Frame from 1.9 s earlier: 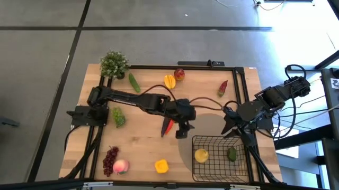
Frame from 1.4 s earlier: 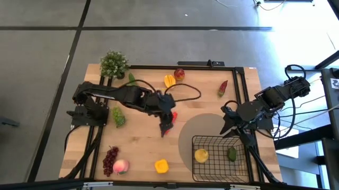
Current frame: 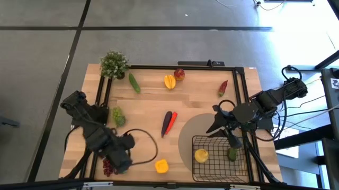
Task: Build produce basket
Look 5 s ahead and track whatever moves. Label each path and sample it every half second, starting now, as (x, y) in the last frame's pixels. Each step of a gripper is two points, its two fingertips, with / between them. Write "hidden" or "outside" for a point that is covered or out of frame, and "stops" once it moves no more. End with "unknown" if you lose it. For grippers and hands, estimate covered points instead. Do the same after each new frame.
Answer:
robot's left gripper: (119, 151)/(122, 159) (110, 160)/(117, 166) (114, 166)/(120, 171) (115, 168)/(121, 171) (117, 172)/(124, 175) (117, 170)/(124, 173) (114, 168)/(124, 172) (115, 166)/(125, 170) (115, 164)/(125, 168) stops
robot's right gripper: (208, 138)/(206, 134) (197, 135)/(196, 132) (195, 131)/(194, 127) stops

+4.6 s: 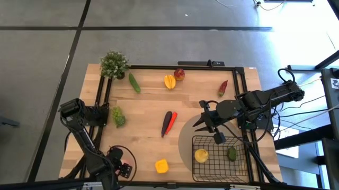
pink peach: (123, 166) (124, 165) (125, 164) (129, 162) (140, 157) (153, 149) (167, 146) (172, 130) (176, 122) (181, 117) (180, 115)
robot's left gripper: (116, 164)/(126, 168) (117, 163)/(127, 167) (117, 163)/(126, 166) (122, 160)/(130, 163) (134, 151)/(141, 155) (151, 145)/(156, 151) (164, 141)/(168, 147) (169, 123)/(174, 128) (175, 130)/(179, 135) (177, 113)/(183, 117) (175, 111)/(181, 115)
robot's right gripper: (195, 131)/(193, 127) (195, 131)/(193, 127) (195, 131)/(193, 127) (195, 131)/(193, 127) (195, 131)/(193, 127) (195, 131)/(193, 127) (194, 132)/(193, 128) (194, 132)/(193, 129) (202, 142)/(200, 138) (192, 136)/(191, 132) (183, 130)/(184, 127)

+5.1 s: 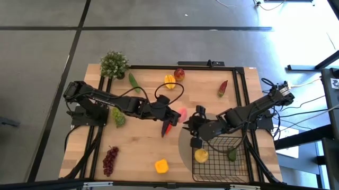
robot's right gripper: (183, 127)/(183, 124) (179, 126)/(180, 123) (178, 122)/(180, 119) (175, 124)/(177, 121) (175, 121)/(177, 118) stops

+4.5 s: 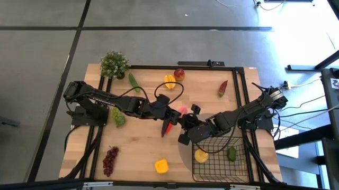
pink peach: (180, 113) (180, 113) (180, 113) (180, 114) (180, 115) (180, 114) (180, 113) (181, 112) (182, 112) (177, 123) (179, 125)
robot's left gripper: (175, 111)/(181, 115) (175, 112)/(181, 115) (175, 112)/(181, 116) (175, 113)/(180, 117) (175, 114)/(180, 118) (174, 115)/(180, 121) (174, 111)/(180, 117) (174, 110)/(180, 116) (177, 106)/(183, 112) stops

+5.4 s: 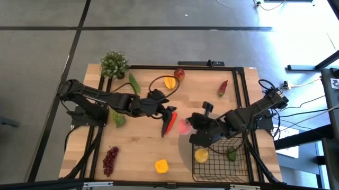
pink peach: (185, 127) (196, 131) (209, 144) (220, 141) (224, 148) (222, 151) (218, 153) (215, 154) (223, 165) (229, 167) (229, 167)
robot's left gripper: (170, 100)/(176, 107) (163, 100)/(168, 108) (161, 108)/(164, 117) (159, 116)/(161, 127) (159, 117)/(161, 128) (159, 117)/(161, 128) (159, 117)/(161, 128) (159, 117)/(161, 128) (153, 116)/(156, 126) (152, 118)/(156, 128) (155, 109)/(160, 118)
robot's right gripper: (189, 119)/(189, 119) (201, 125)/(201, 125) (214, 137)/(214, 137) (222, 148)/(222, 148) (224, 150)/(224, 150) (220, 150)/(220, 150) (215, 147)/(215, 147) (212, 149)/(214, 146) (210, 146)/(212, 142) (211, 143)/(213, 138) (207, 129)/(209, 124)

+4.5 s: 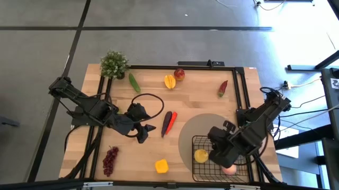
robot's left gripper: (152, 118)/(156, 128) (155, 109)/(160, 118) (156, 91)/(163, 96) (150, 86)/(158, 89) (150, 80)/(158, 82) (165, 77)/(173, 78) (163, 80)/(170, 81) (158, 79)/(166, 79) (158, 79)/(166, 79) (163, 81)/(170, 81) (166, 80)/(172, 80)
robot's right gripper: (211, 143)/(213, 138) (207, 129)/(209, 124) (209, 113)/(212, 108) (205, 90)/(208, 86) (207, 75)/(211, 72) (208, 67)/(212, 63) (207, 66)/(210, 62) stops

